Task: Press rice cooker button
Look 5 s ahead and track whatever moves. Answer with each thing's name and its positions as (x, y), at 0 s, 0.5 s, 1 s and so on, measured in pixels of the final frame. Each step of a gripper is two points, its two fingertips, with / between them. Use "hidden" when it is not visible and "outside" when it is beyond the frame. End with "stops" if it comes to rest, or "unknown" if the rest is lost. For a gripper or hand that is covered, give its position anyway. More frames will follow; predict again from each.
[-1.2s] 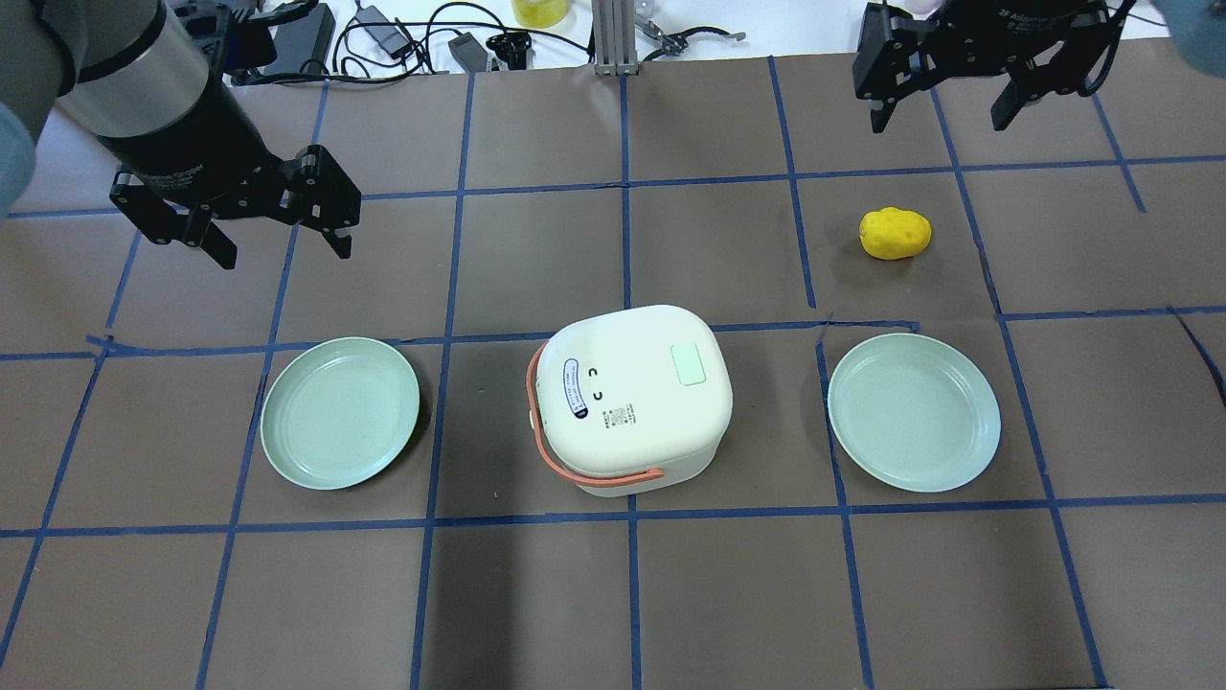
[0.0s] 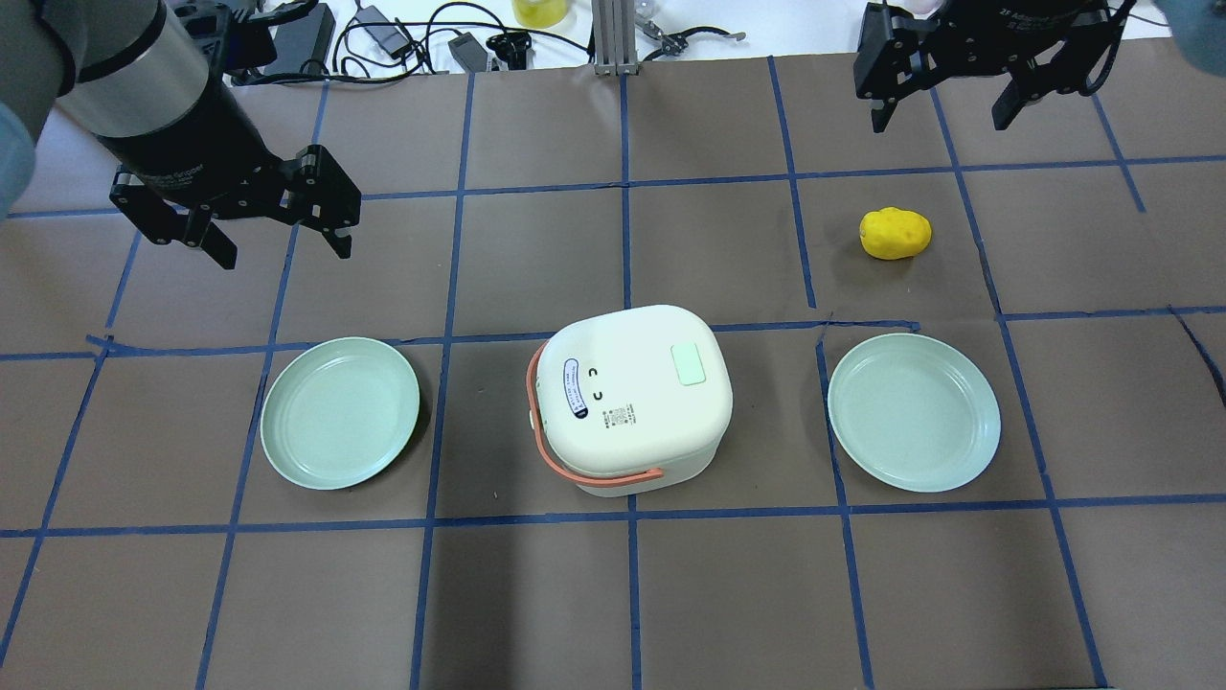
robot's right gripper: (882, 121)/(995, 119) (884, 123)/(992, 121) (875, 160)/(913, 159) (801, 259)/(801, 259) (733, 334)/(733, 334) (700, 353)/(700, 353) (690, 358)/(690, 358) (689, 372)/(689, 372) (686, 344)/(718, 341) (735, 243)/(836, 232) (823, 161)/(929, 155)

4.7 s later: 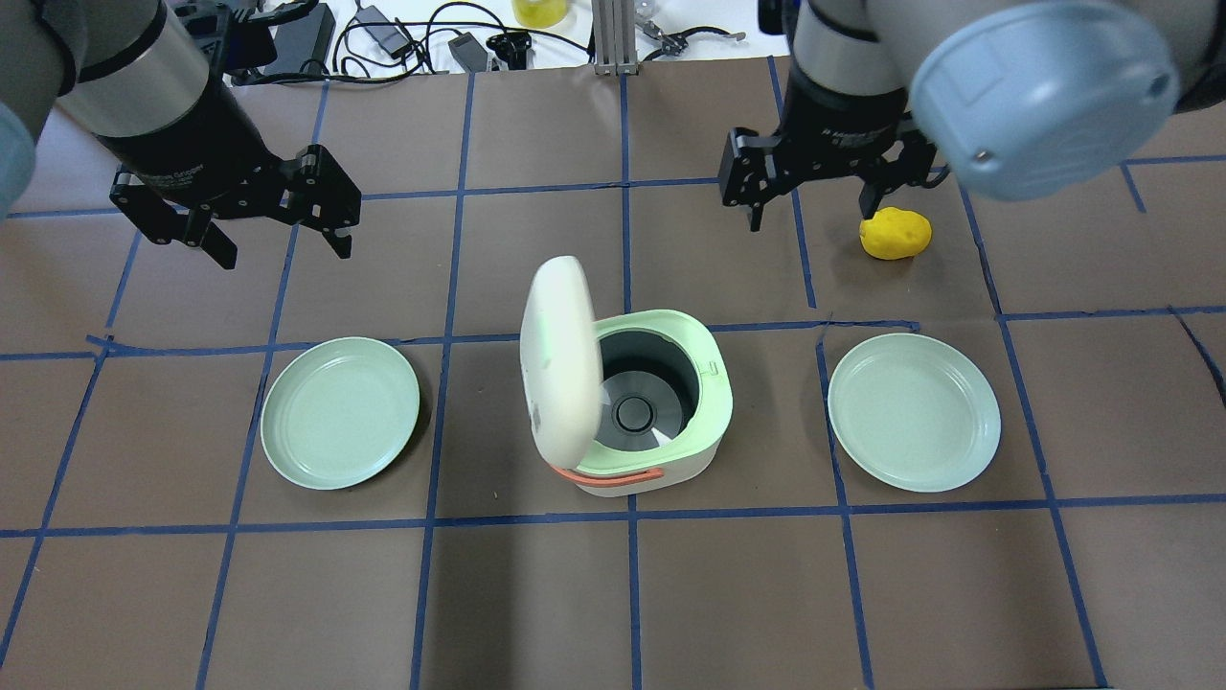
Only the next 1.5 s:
robot's right gripper: (772, 208)/(876, 198) (836, 153)/(943, 147) (844, 150)/(951, 144) (855, 147)/(964, 140)

